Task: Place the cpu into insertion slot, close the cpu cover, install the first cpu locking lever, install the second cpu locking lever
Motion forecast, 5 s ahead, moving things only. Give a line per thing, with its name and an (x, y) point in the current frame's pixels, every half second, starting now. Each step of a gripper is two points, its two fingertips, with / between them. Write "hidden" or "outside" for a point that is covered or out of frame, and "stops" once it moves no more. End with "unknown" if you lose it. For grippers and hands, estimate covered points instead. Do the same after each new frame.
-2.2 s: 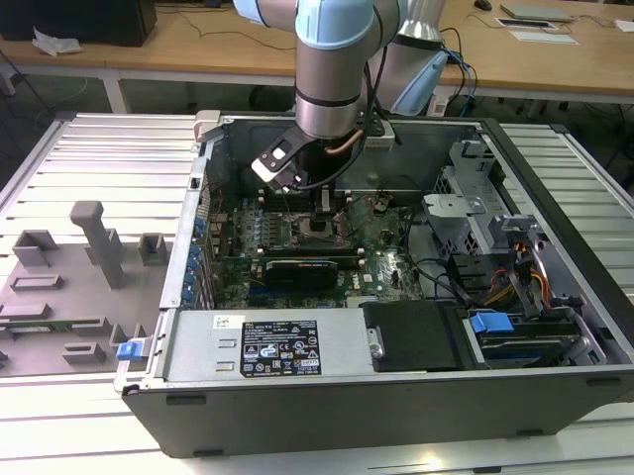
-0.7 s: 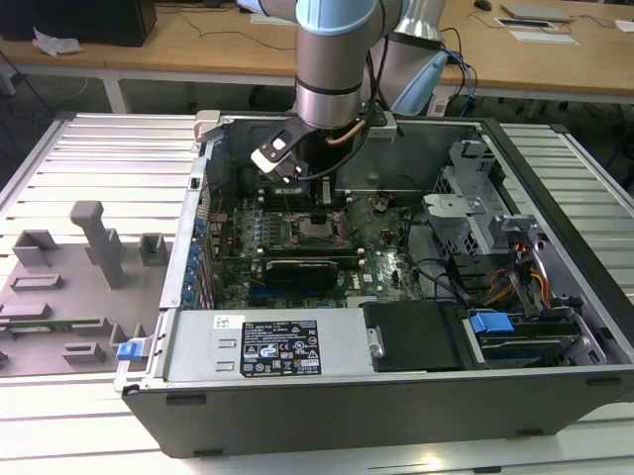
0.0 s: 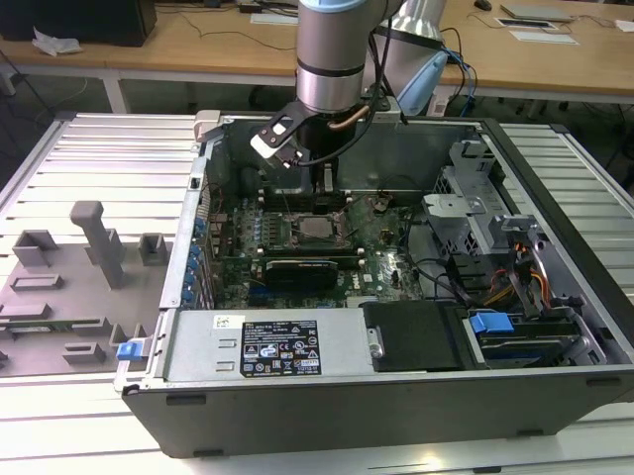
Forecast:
gripper: (320, 213)/(320, 213) (320, 213)/(320, 213) (320, 213)/(320, 213) (320, 213)/(320, 212) (321, 207)/(321, 206) (322, 201)/(322, 201) (326, 200)/(326, 200) (331, 200)/(331, 200) (339, 200)/(339, 200) (344, 200)/(344, 200) (354, 200)/(354, 200)

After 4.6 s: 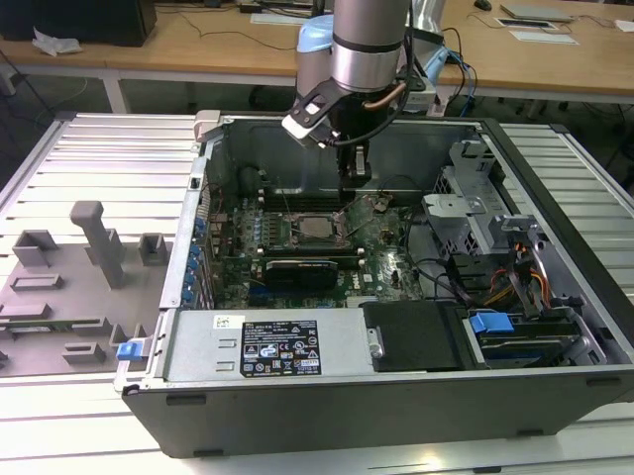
metal CPU socket cover: (356, 217) (356, 217) (356, 217) (356, 217) (355, 216) (354, 216) (354, 215) (353, 215) (349, 214) (344, 213) (339, 213)
metal CPU locking lever: (359, 228) (359, 228) (359, 228) (359, 228) (358, 227) (357, 227) (357, 227) (356, 227) (352, 226) (346, 224) (340, 224)
gripper: (346, 200)/(346, 200) (359, 200)/(359, 200) (380, 200)/(380, 200) (386, 204)/(386, 204) (385, 211)/(385, 211) (385, 211)/(385, 211) (381, 211)/(381, 211) (378, 211)/(378, 211) (373, 211)/(373, 211) (364, 211)/(364, 211) (356, 211)/(356, 211)

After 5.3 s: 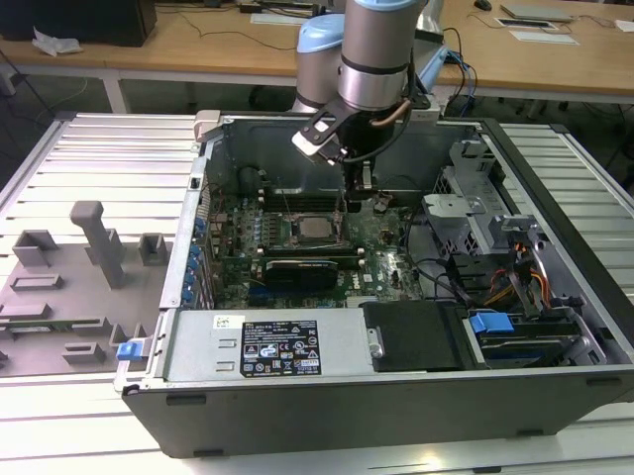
metal CPU socket cover: (336, 213) (318, 226) stops
metal CPU locking lever: (337, 224) (319, 237) stops
gripper: (352, 211)/(352, 211) (345, 211)/(345, 211) (337, 211)/(337, 211) (330, 213)/(330, 213) (325, 218)/(325, 218) (321, 220)/(321, 220) stops

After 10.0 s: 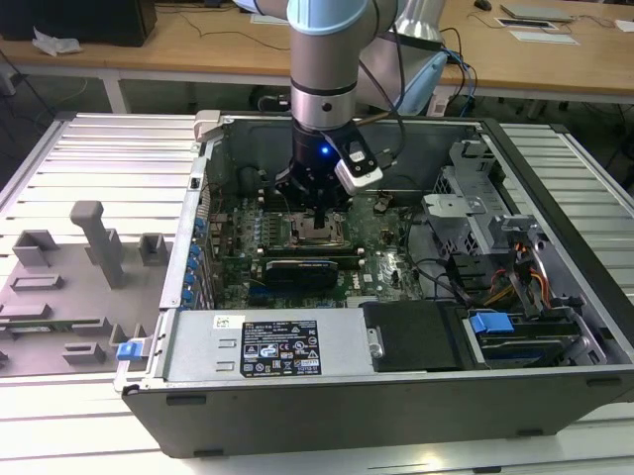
gripper: (320, 225)/(319, 225) (315, 226)/(314, 226) (308, 228)/(308, 228) (303, 228)/(303, 228) (302, 229)/(302, 229) (304, 229)/(304, 229) (304, 227)/(304, 227) (304, 227)/(304, 227) (305, 230)/(304, 230) stops

